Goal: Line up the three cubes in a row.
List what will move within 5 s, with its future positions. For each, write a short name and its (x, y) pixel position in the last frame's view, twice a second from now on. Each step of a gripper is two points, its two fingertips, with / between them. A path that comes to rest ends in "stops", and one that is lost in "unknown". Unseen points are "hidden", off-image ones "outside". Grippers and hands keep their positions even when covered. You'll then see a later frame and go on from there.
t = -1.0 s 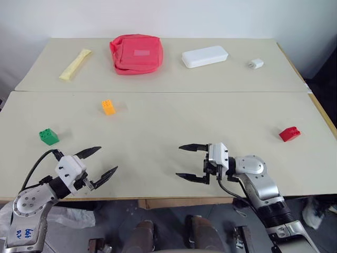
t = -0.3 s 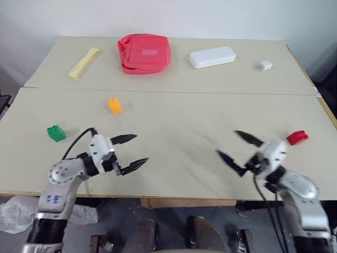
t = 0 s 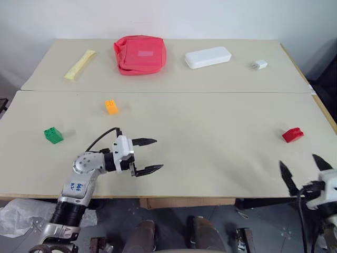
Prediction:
red toy block: (293, 135) (292, 134) (291, 133) (250, 136) (197, 148) (184, 148) stops
green toy block: (53, 135) (53, 136) (52, 137) (49, 138) (50, 137) (50, 137) (50, 137) (52, 136) (54, 134) (70, 136) (106, 142)
left gripper: (157, 141)/(164, 165) (156, 140)/(164, 164) (155, 145)/(163, 168) (147, 142)/(156, 164) (138, 145)/(149, 165) (129, 146)/(142, 165) (65, 156)/(89, 163) (33, 156)/(58, 154) (43, 139)/(60, 134) (65, 132)/(77, 130) (103, 137)/(110, 142)
right gripper: (312, 154)/(280, 161) (315, 125)/(287, 133) (300, 128)/(283, 133) (253, 131)/(245, 140) (197, 141)/(195, 153) (182, 139)/(183, 158) (193, 144)/(194, 170) (198, 143)/(194, 171) (201, 142)/(196, 168) (207, 142)/(201, 168) (218, 142)/(211, 167)

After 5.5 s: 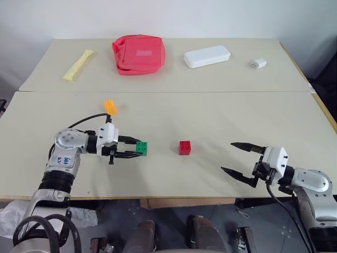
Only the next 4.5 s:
green toy block: (142, 149) (158, 147) stops
orange toy block: (110, 107) (115, 105) (112, 106) (116, 105) (116, 105) (116, 105) (116, 105) (122, 117) (128, 132) (131, 140)
left gripper: (141, 141)/(143, 153) (158, 140)/(160, 152) (146, 127)/(148, 150) (56, 148)/(81, 151) (66, 138)/(88, 138) (88, 120)/(106, 119) (111, 102)/(123, 100) (119, 112)/(127, 115) (129, 126)/(133, 135) (134, 133)/(135, 144)
right gripper: (230, 143)/(221, 167) (230, 148)/(220, 172) (226, 150)/(218, 174) (206, 126)/(197, 154) (205, 129)/(196, 156) (204, 131)/(195, 158) (203, 134)/(193, 160) (205, 136)/(196, 163) (208, 139)/(198, 165) (211, 140)/(201, 166)

